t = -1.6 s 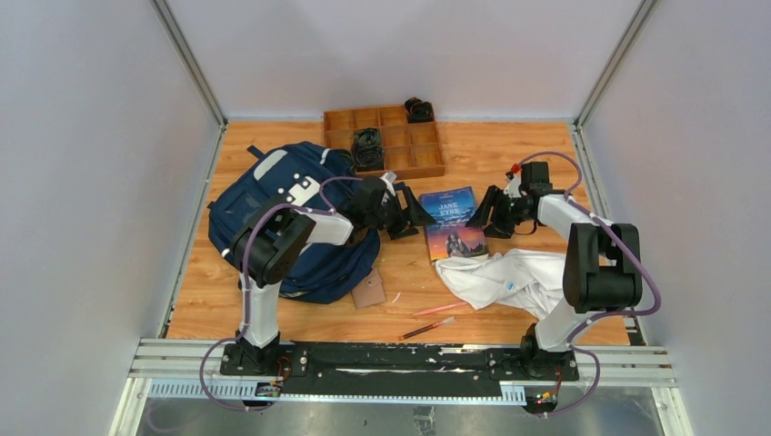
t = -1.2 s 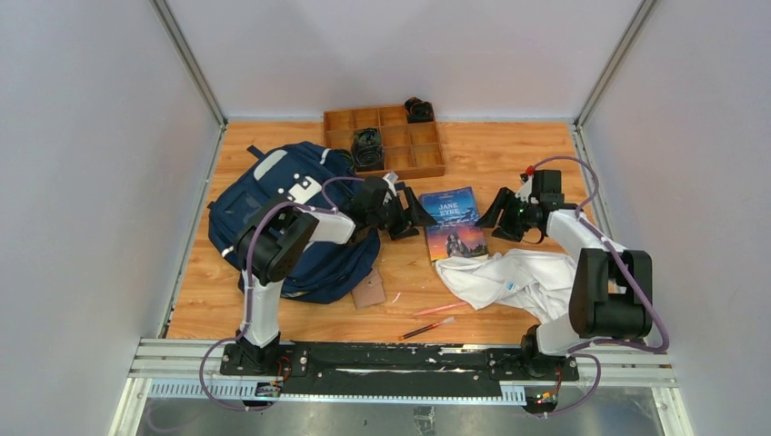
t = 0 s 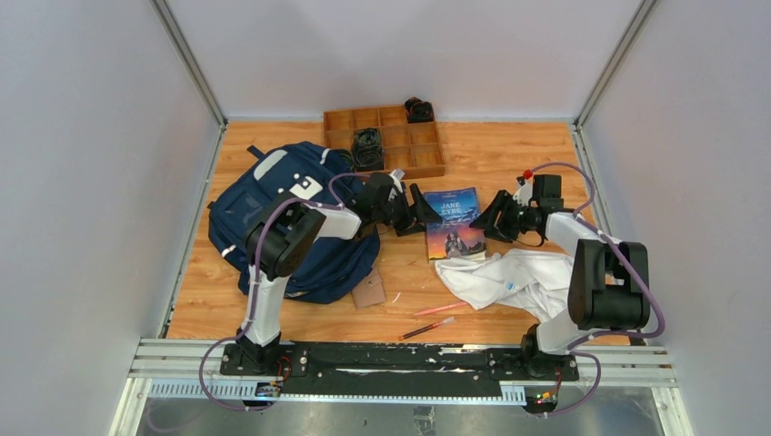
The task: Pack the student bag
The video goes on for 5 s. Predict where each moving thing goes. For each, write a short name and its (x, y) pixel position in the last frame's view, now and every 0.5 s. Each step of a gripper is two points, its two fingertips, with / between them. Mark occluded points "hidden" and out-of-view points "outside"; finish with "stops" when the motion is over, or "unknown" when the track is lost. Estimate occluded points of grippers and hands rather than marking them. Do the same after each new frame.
Jane Eyre book: (455, 224) (455, 222) (455, 221) (455, 211) (455, 202) (455, 203) (446, 194) (413, 154) (396, 138) (395, 137) (388, 135)
robot's left gripper: (426, 230)/(443, 220) (427, 229)/(444, 219) (427, 228)/(444, 219) (420, 230)/(438, 219) (438, 225)/(443, 212) (442, 217)/(443, 213) (430, 203)/(433, 200) (397, 163)/(402, 160) (380, 150)/(385, 147) (385, 153)/(390, 149) (377, 152)/(382, 148)
robot's right gripper: (470, 225)/(480, 233) (467, 227)/(473, 233) (470, 226)/(471, 227) (469, 199)/(470, 200) (466, 200)/(466, 200) (465, 200)/(466, 201) (473, 194)/(486, 214) (452, 184)/(458, 205) (411, 178)/(411, 200) (405, 169)/(399, 191) (421, 156)/(410, 175)

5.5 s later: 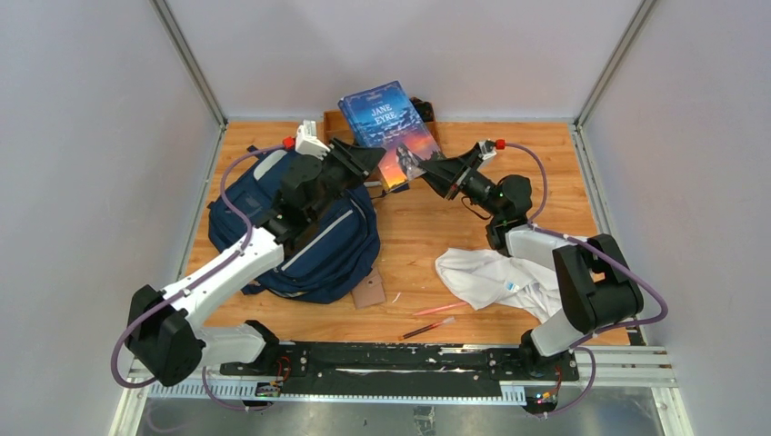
Jane Eyre book: (390, 135) (393, 147) (415, 165) (448, 188) (446, 202) (446, 202) (446, 202) (445, 202) (427, 212) (375, 237) (338, 236)
robot's left gripper: (379, 153)/(383, 150) (381, 162)/(385, 158) (361, 179)/(381, 170) (359, 221)/(384, 230) (347, 250)/(365, 256) (348, 250)/(358, 252) (344, 251)/(358, 253) (344, 258)/(356, 259) (336, 236)/(336, 236) (299, 197)/(299, 197) (296, 189)/(296, 189)
robot's right gripper: (420, 162)/(417, 168) (419, 166)/(418, 171) (441, 180)/(441, 185) (466, 204)/(468, 209) (467, 206)/(470, 211) (466, 207)/(470, 211) (466, 207)/(469, 211) (466, 207)/(469, 212) (459, 209)/(462, 213) (406, 235)/(409, 238) (366, 238)/(369, 242)

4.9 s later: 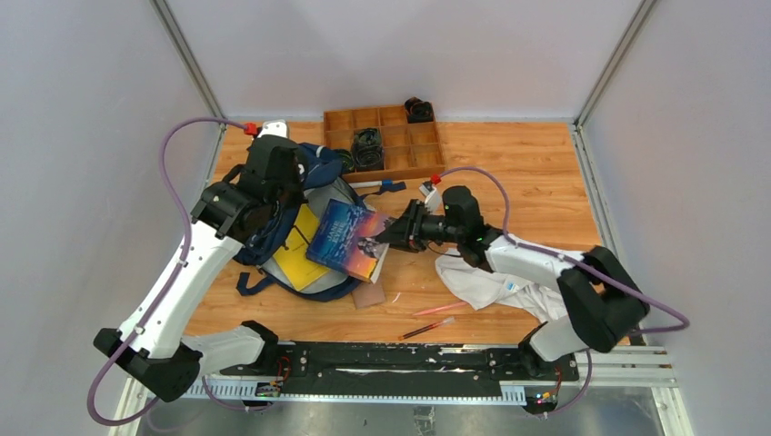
Jane Eyre book: (349, 241) (312, 225) (304, 226) (304, 228) (295, 224) (293, 224) (295, 224) (295, 224) (291, 225) stops
brown wallet: (369, 289) (369, 289) (369, 289) (369, 289) (369, 289) (369, 289) (369, 289) (369, 289) (369, 289) (362, 295) (391, 283)
yellow notebook: (302, 248) (304, 251) (303, 250) (302, 249) (295, 243) (293, 239) (294, 238) (294, 238) (291, 241) stops
robot's left gripper: (296, 190)/(296, 190) (295, 186)/(295, 186) (295, 187)/(295, 187) (295, 193)/(295, 193) (300, 201)/(300, 201) (304, 201)/(304, 201) (303, 199)/(303, 199) (289, 197)/(289, 197) (258, 190)/(258, 190) stops
robot's right gripper: (376, 239)/(380, 243) (326, 219)/(334, 228) (326, 237)/(345, 243) (320, 271)/(344, 278) (296, 248)/(321, 255) (314, 262)/(336, 260) (386, 275)/(413, 265) (404, 282)/(431, 269) (375, 298)/(398, 286) (368, 292)/(374, 290) (395, 285)/(395, 285)

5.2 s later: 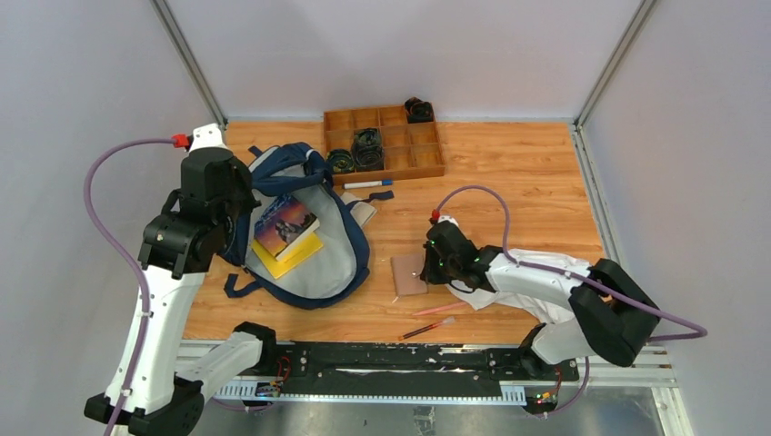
brown wallet: (408, 275) (418, 269) (413, 269) (408, 269) (408, 271) (408, 271) (408, 270) (408, 270) (407, 268) (397, 263) (394, 263)
robot's left gripper: (244, 190)/(244, 190) (286, 223)/(314, 222) (300, 225)/(331, 229) (325, 245)/(342, 250) (332, 249)/(345, 254) (328, 243)/(347, 251) (331, 246)/(351, 255) (333, 251)/(341, 255) (321, 225)/(322, 225) (309, 220)/(310, 220) (308, 220)/(310, 221)
robot's right gripper: (423, 276)/(423, 276) (430, 269)/(431, 269) (409, 273)/(427, 270) (405, 272)/(422, 270) (405, 272)/(422, 270) (405, 272)/(422, 270) (405, 272)/(422, 270) (408, 274)/(424, 272) (401, 276)/(423, 273) (387, 271)/(412, 261) (386, 280)/(413, 264)

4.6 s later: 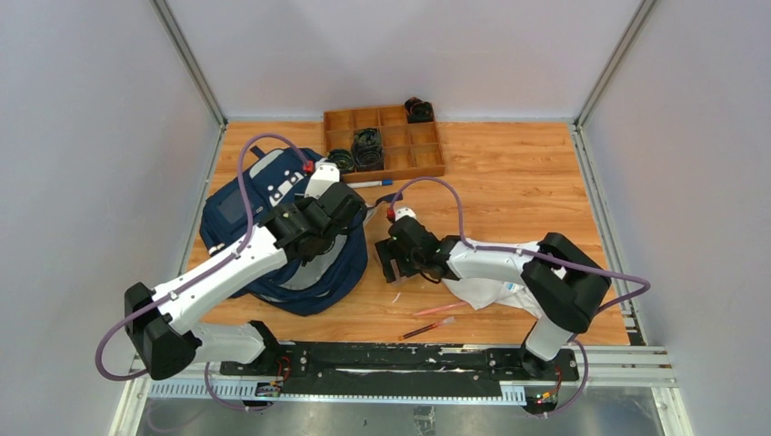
brown wallet: (394, 261) (395, 263) (393, 262) (379, 246) (357, 244) (335, 242) (317, 240) stops
robot's left gripper: (309, 221)/(311, 221) (308, 220)/(309, 220) (304, 217)/(306, 217) (302, 207)/(303, 207) (305, 206)/(306, 206) (307, 207)/(308, 207) (307, 209)/(309, 209) (305, 209)/(306, 209) stops
robot's right gripper: (386, 273)/(413, 262) (386, 280)/(411, 264) (399, 283)/(417, 270) (370, 256)/(389, 242) (337, 255)/(355, 240) (317, 247)/(336, 233) (311, 246)/(337, 227) (390, 225)/(404, 226) (369, 221)/(380, 225) (364, 209)/(371, 213) (369, 208)/(369, 208)

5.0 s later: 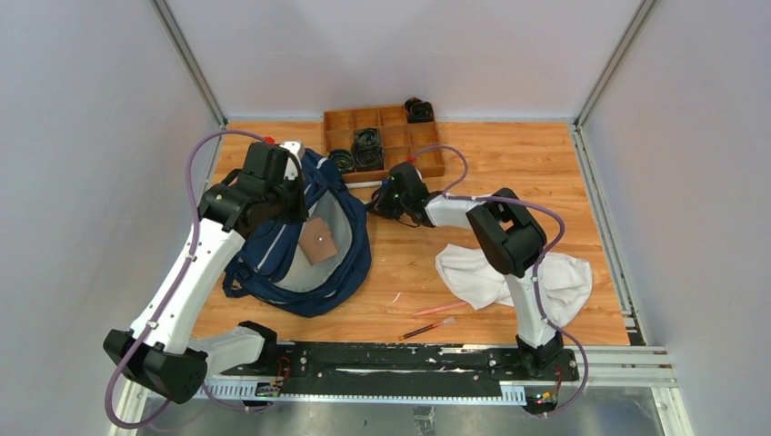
beige wallet: (357, 210) (385, 218) (407, 256) (407, 257) (407, 257) (406, 258) (398, 266) (392, 267) (395, 265) (373, 246) (341, 231)
robot's right gripper: (369, 209)/(369, 209) (403, 219)/(403, 219) (423, 253)/(443, 256) (407, 258)/(431, 241) (404, 268)/(425, 245) (404, 272)/(423, 249) (400, 285)/(417, 260) (400, 286)/(412, 267) (412, 288)/(425, 271) (385, 264)/(399, 248) (345, 252)/(362, 239)

